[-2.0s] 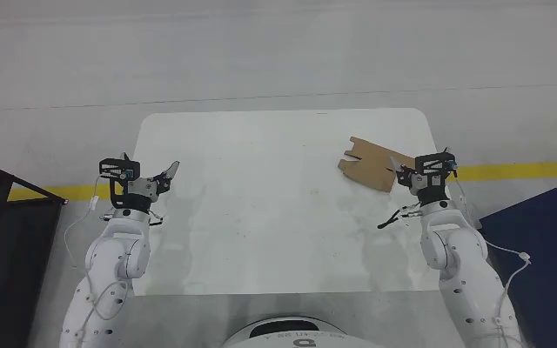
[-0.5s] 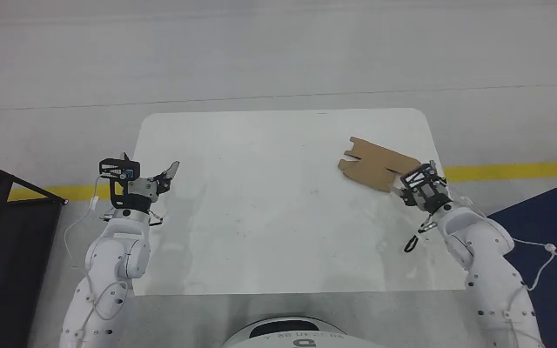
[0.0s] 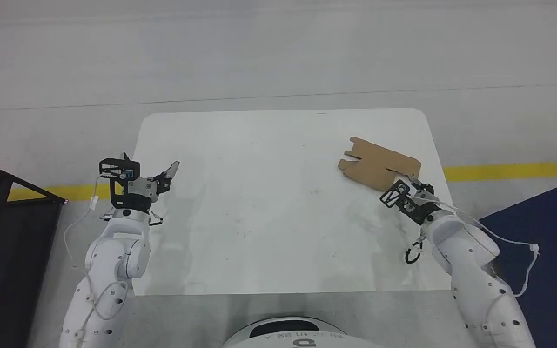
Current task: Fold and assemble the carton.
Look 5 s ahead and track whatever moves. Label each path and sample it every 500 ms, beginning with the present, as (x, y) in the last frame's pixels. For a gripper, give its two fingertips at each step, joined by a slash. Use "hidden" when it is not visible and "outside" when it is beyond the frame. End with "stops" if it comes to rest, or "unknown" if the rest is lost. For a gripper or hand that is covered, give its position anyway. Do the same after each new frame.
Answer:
brown cardboard carton: (379, 165) (379, 165) (379, 165) (379, 165) (383, 153) (389, 137) (395, 127) (376, 117) (342, 106) (308, 96) (325, 88)
robot's right gripper: (391, 195)/(414, 173) (400, 186)/(416, 170) (400, 180)/(410, 167) (400, 175)/(407, 163) (401, 166)/(405, 161) (421, 142)/(421, 141) (422, 141)/(422, 140) (458, 90)/(459, 90) (449, 67)/(450, 67) (340, 86)/(341, 85) (320, 106)/(320, 106)

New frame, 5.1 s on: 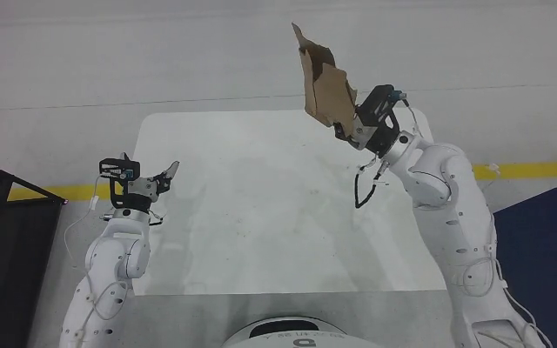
brown cardboard carton: (328, 86) (335, 91) (327, 96) (318, 101) (306, 102) (300, 99) (304, 93) (306, 91) (309, 94) (319, 94) (305, 98)
robot's left gripper: (122, 156)/(180, 163) (122, 156)/(180, 163) (122, 156)/(180, 163) (125, 155)/(178, 162) (122, 156)/(180, 163) (122, 156)/(180, 163) (168, 155)/(215, 171) (224, 168)/(244, 198) (229, 147)/(250, 163) (242, 135)/(260, 133) (246, 132)/(250, 116)
robot's right gripper: (321, 105)/(321, 105) (317, 118)/(318, 118) (305, 135)/(305, 134) (290, 149)/(290, 148) (290, 147)/(290, 146) (317, 120)/(317, 120) (326, 112)/(326, 112) (337, 104)/(337, 104) (341, 104)/(342, 104) (351, 103)/(351, 103) (336, 104)/(337, 103)

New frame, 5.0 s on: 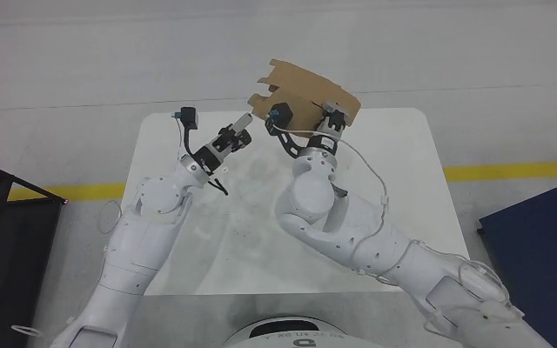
brown cardboard carton: (305, 98) (292, 110) (283, 110) (274, 109) (254, 103) (229, 93) (246, 89) (264, 80) (275, 71) (279, 77) (278, 94)
robot's left gripper: (246, 132)/(250, 116) (250, 125)/(255, 111) (255, 118)/(257, 112) (253, 113)/(253, 113) (218, 104)/(218, 103) (188, 90)/(188, 90) (232, 81)/(233, 81) (224, 80)/(224, 80) (223, 63)/(222, 62) (246, 69)/(245, 68) (243, 100)/(243, 99)
robot's right gripper: (336, 104)/(337, 103) (322, 109)/(322, 109) (317, 111)/(317, 111) (310, 120)/(318, 101) (300, 127)/(341, 84) (298, 126)/(345, 84) (212, 142)/(251, 93) (209, 140)/(250, 91) (236, 175)/(269, 118) (266, 154)/(304, 114) (273, 141)/(305, 110)

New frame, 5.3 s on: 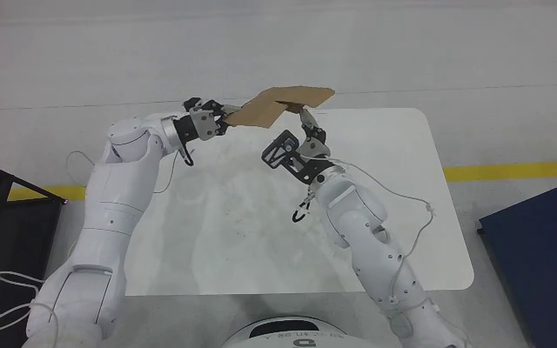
brown cardboard carton: (278, 104) (277, 109) (276, 117) (277, 130) (279, 136) (281, 140) (281, 129) (293, 108) (292, 100) (279, 104) (279, 103)
robot's left gripper: (245, 110)/(245, 109) (245, 113)/(245, 112) (244, 115)/(243, 115) (247, 122)/(247, 121) (248, 124)/(248, 124) (253, 125)/(253, 125) (244, 131)/(226, 89) (253, 144)/(241, 100) (262, 153)/(256, 111) (278, 135)/(241, 86) (275, 132)/(241, 85)
robot's right gripper: (273, 143)/(305, 111) (277, 137)/(305, 110) (289, 133)/(308, 114) (280, 151)/(293, 131) (268, 152)/(276, 133) (268, 150)/(268, 149) (286, 122)/(286, 122) (311, 88)/(311, 87) (316, 87)/(317, 87) (295, 94)/(296, 93) (299, 92)/(300, 91)

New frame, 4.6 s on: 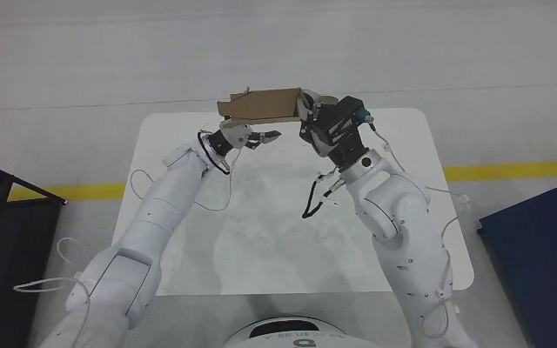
brown cardboard carton: (276, 104) (280, 103) (300, 72) (320, 66) (288, 78) (268, 98) (269, 104) (278, 105) (288, 106) (294, 107) (285, 112)
robot's left gripper: (281, 136)/(247, 87) (275, 132)/(241, 85) (272, 131)/(239, 86) (266, 107)/(247, 86) (267, 113)/(253, 88) (266, 106)/(247, 82) (260, 104)/(237, 78) (253, 102)/(222, 74) (260, 120)/(237, 83) (267, 130)/(243, 91) (267, 132)/(239, 102)
robot's right gripper: (294, 94)/(295, 94) (299, 92)/(300, 91) (332, 67)/(332, 67) (338, 61)/(338, 61) (303, 77)/(303, 77) (282, 98)/(282, 98) (291, 100)/(291, 99) (292, 97)/(293, 97) (319, 102)/(319, 101) (317, 105)/(317, 105) (322, 100)/(322, 99)

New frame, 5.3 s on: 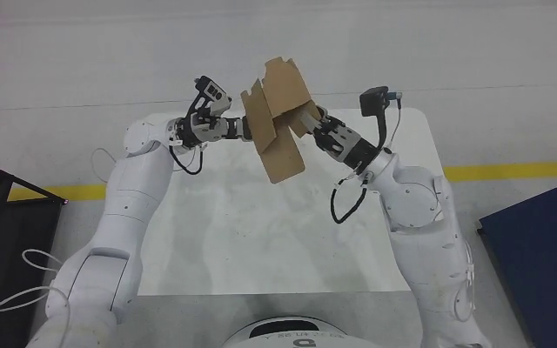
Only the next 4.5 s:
brown cardboard carton: (279, 115) (272, 122) (271, 123) (270, 123) (271, 124) (272, 122) (272, 124) (278, 127) (284, 130) (276, 134)
robot's left gripper: (260, 128)/(229, 100) (244, 110)/(227, 96) (240, 105)/(234, 99) (239, 103)/(239, 103) (241, 103)/(241, 102) (245, 105)/(244, 104) (245, 107)/(245, 106) (253, 109)/(252, 109) (254, 116)/(254, 115) (250, 118)/(250, 117)
robot's right gripper: (300, 113)/(300, 113) (297, 120)/(297, 119) (295, 119)/(295, 119) (294, 119)/(294, 119) (284, 124)/(295, 117) (279, 120)/(318, 101) (279, 117)/(327, 100) (279, 131)/(325, 112) (289, 128)/(322, 115) (311, 134)/(347, 123)

